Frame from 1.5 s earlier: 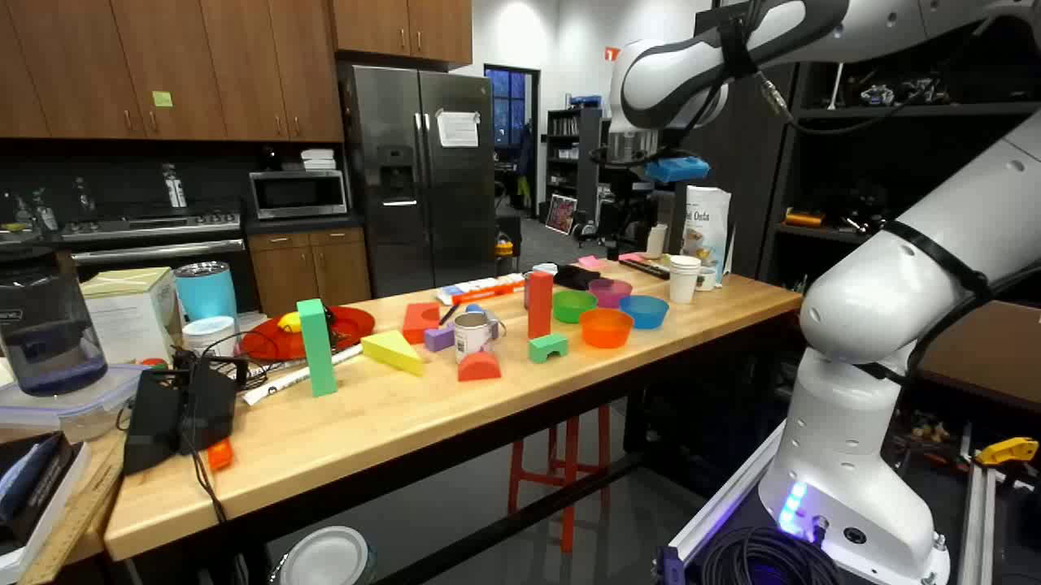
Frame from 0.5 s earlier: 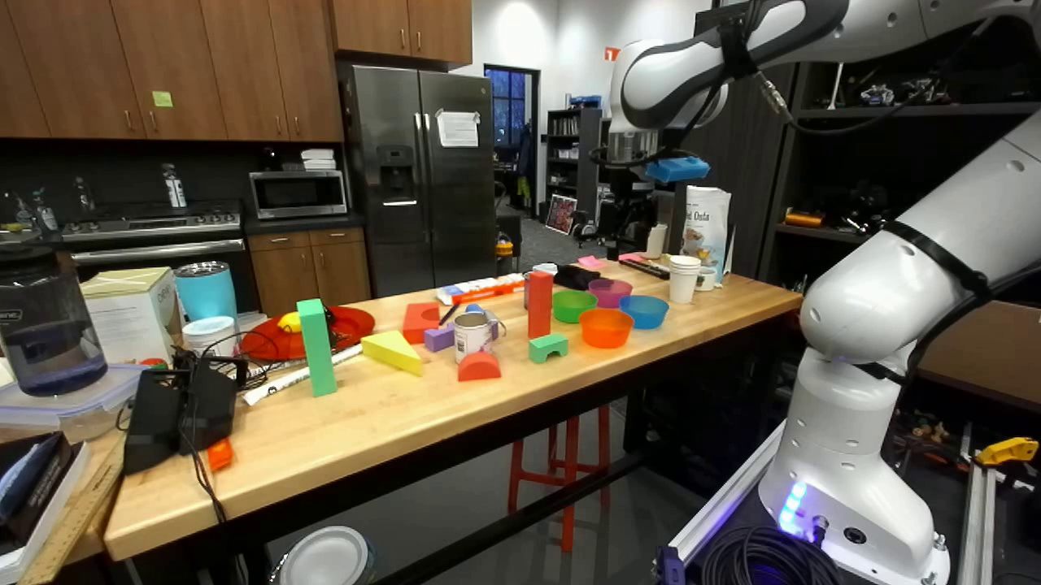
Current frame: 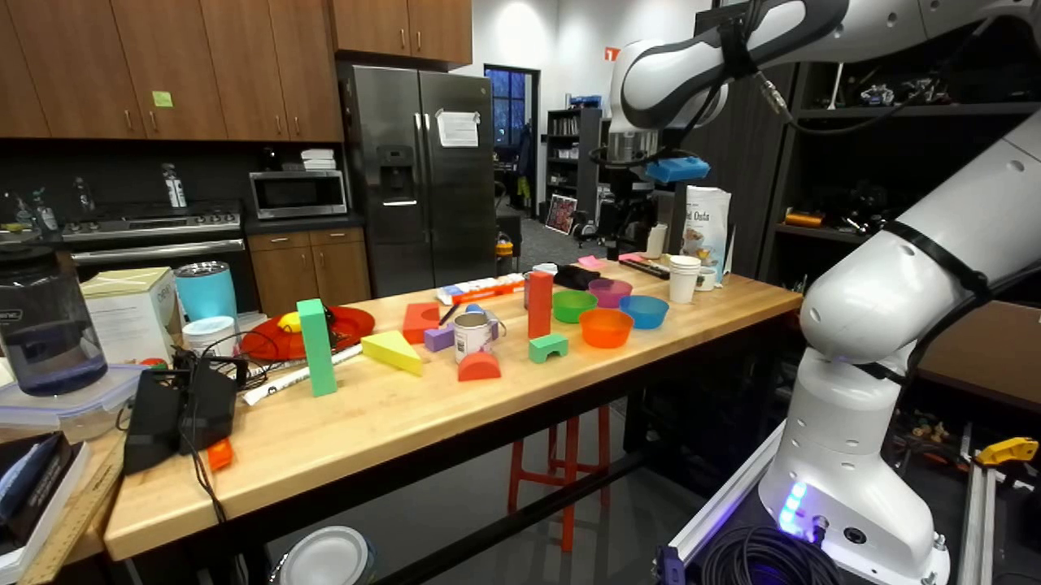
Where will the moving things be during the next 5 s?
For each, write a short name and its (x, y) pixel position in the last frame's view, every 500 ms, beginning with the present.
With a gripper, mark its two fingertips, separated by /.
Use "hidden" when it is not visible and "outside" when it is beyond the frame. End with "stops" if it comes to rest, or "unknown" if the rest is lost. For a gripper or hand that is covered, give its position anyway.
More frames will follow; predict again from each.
gripper: (639, 254)/(613, 262) (639, 254)/(613, 262) (639, 252)/(613, 260) (639, 251)/(613, 260) (639, 251)/(613, 259) (639, 251)/(613, 259) (639, 251)/(613, 259) (665, 214)/(641, 230) (673, 152)/(653, 176) (650, 127)/(635, 153) (625, 104)/(613, 132)

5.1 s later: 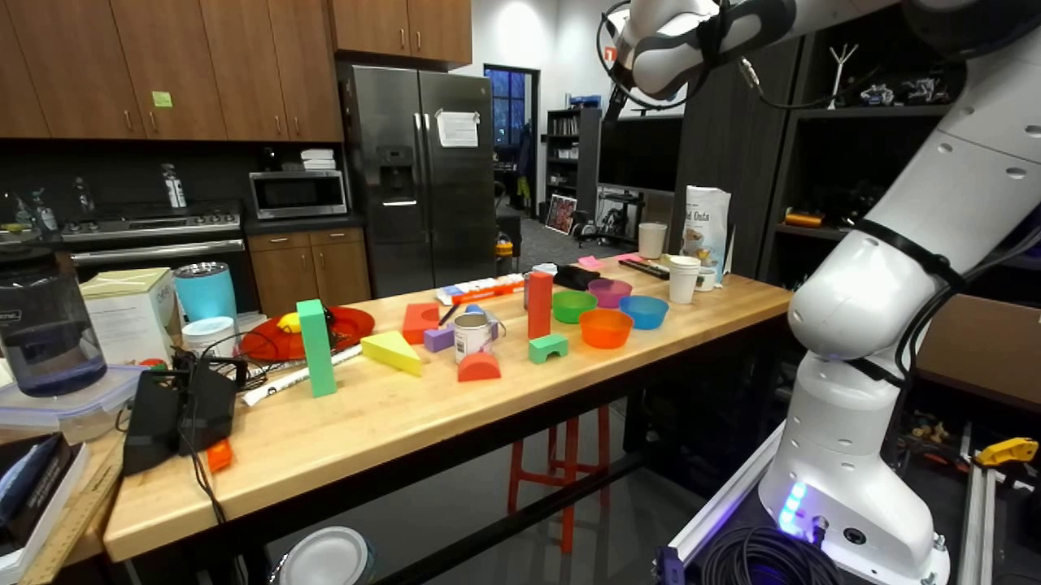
gripper: (618, 98)/(607, 126) (602, 105)/(590, 129) (552, 131)/(541, 150) (537, 152)/(533, 165) (538, 176)/(538, 186) (535, 181)/(538, 189) (544, 183)/(552, 189) (545, 185)/(553, 192) (527, 204)/(540, 208) (508, 222)/(526, 221) (500, 239)/(522, 235)

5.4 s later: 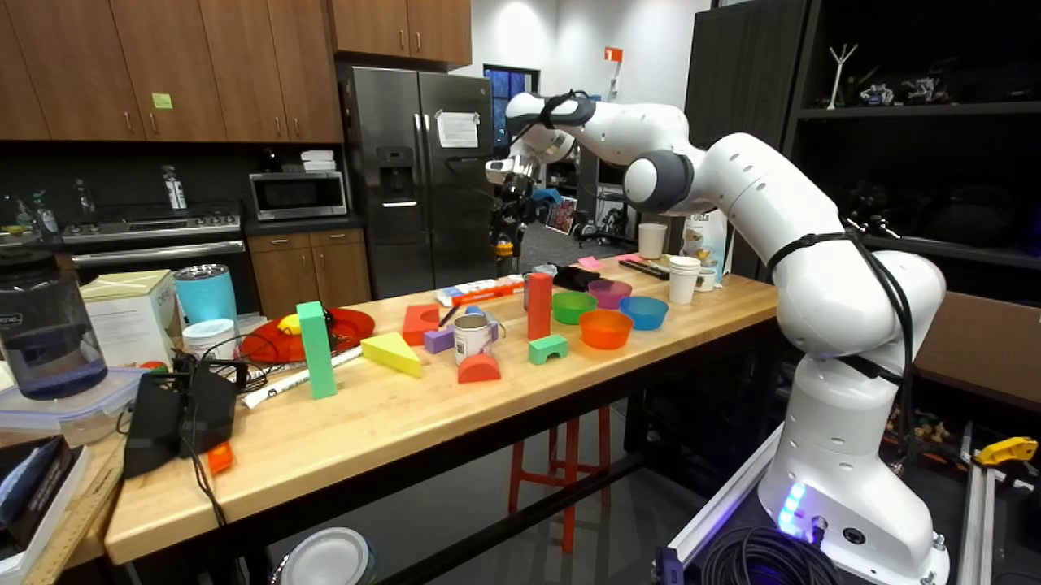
gripper: (494, 245)/(517, 240) (491, 233)/(513, 229) (478, 207)/(498, 202) (438, 205)/(454, 198) (416, 224)/(427, 215) (438, 237)/(446, 226) (464, 236)/(471, 219) (462, 233)/(470, 210) (443, 255)/(445, 225) (449, 257)/(447, 225) (477, 281)/(462, 246)

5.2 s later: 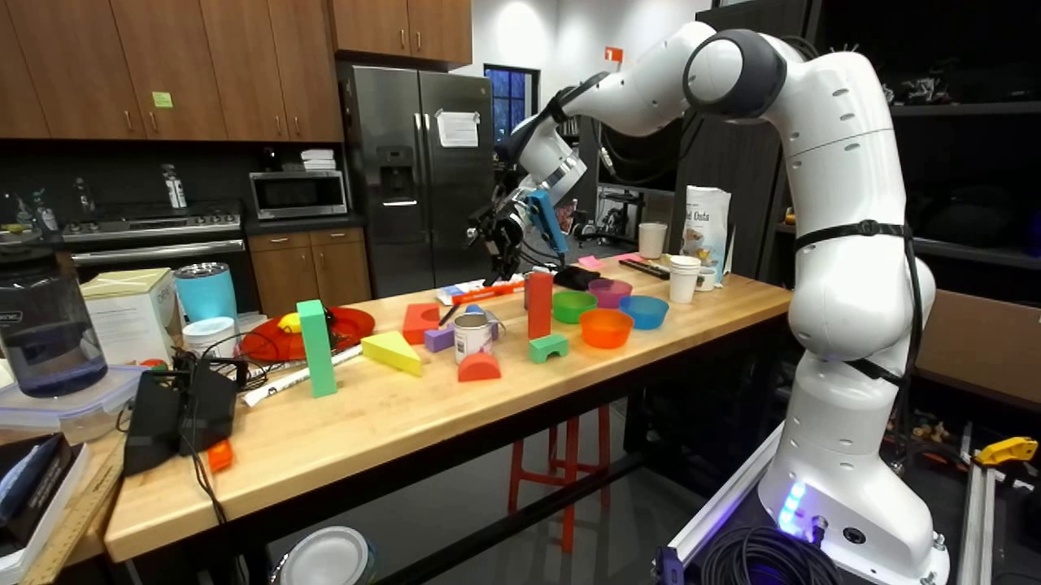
gripper: (486, 285)/(466, 250) (499, 287)/(470, 251) (502, 280)/(470, 245) (507, 287)/(476, 254) (514, 298)/(484, 271) (521, 300)/(497, 284) (527, 307)/(511, 304) (522, 301)/(516, 315) (519, 296)/(516, 315) (529, 291)/(531, 318) (536, 300)/(547, 332)

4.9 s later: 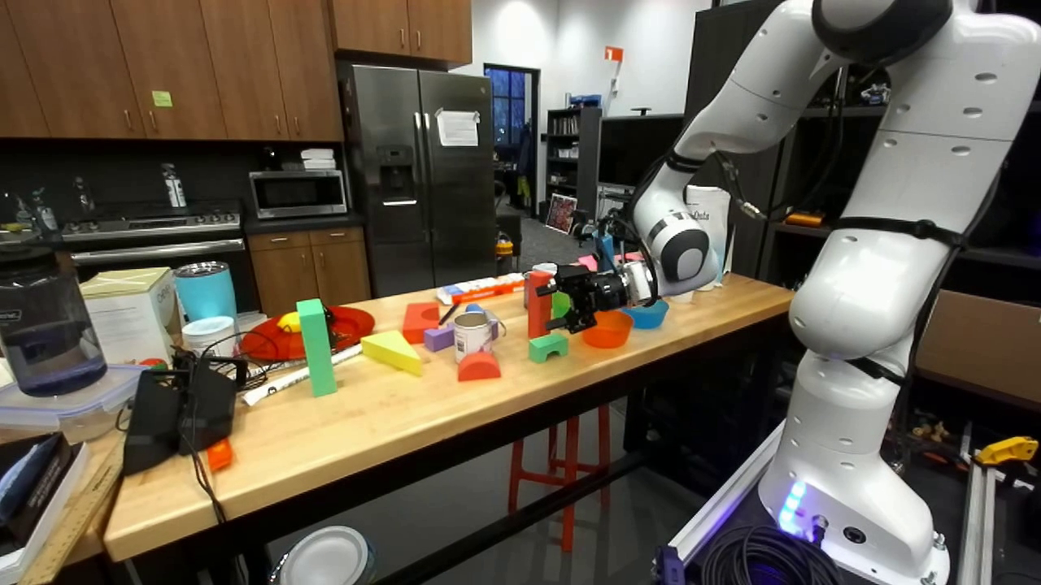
green arch block: (548, 346) (552, 342) (559, 340) (567, 340) (572, 340) (579, 340) (596, 343) stops
gripper: (535, 296)/(543, 328) (539, 300)/(555, 331) (550, 296)/(570, 328) (550, 297)/(570, 329) (550, 297)/(569, 329) (564, 299)/(588, 329) (585, 301)/(614, 327) (586, 301)/(614, 328) (580, 303)/(608, 330) stops

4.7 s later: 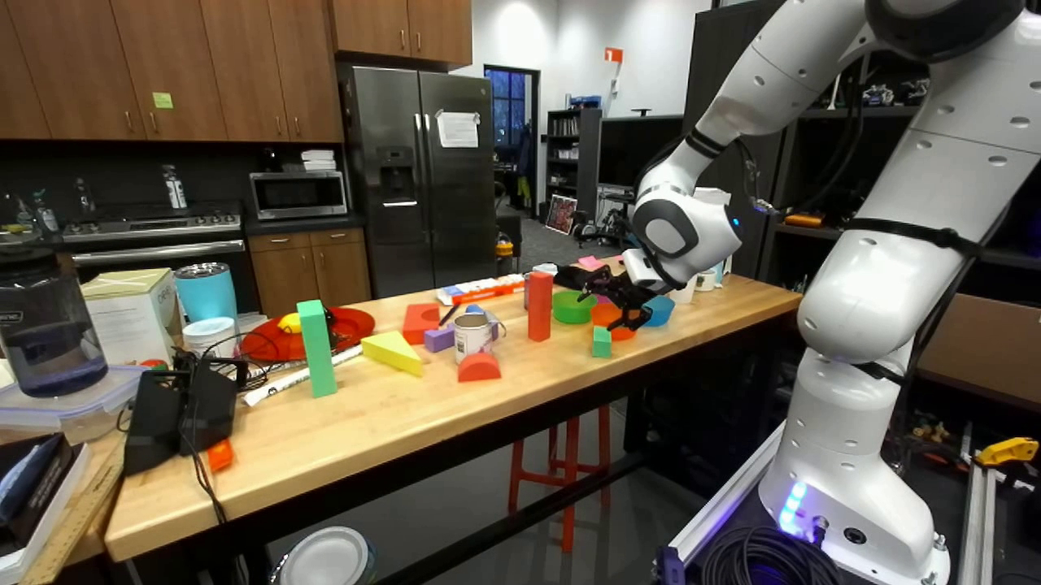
long red rectangular block: (538, 305) (538, 305) (538, 305) (538, 305) (538, 305) (538, 305) (538, 312) (536, 329) (534, 345) (534, 354) (534, 354)
gripper: (578, 301)/(605, 328) (581, 285)/(608, 310) (575, 258)/(600, 281) (571, 261)/(597, 284) (562, 249)/(587, 270) (527, 220)/(552, 239) (498, 253)/(523, 270) (513, 281)/(540, 295) (524, 279)/(552, 293) stops

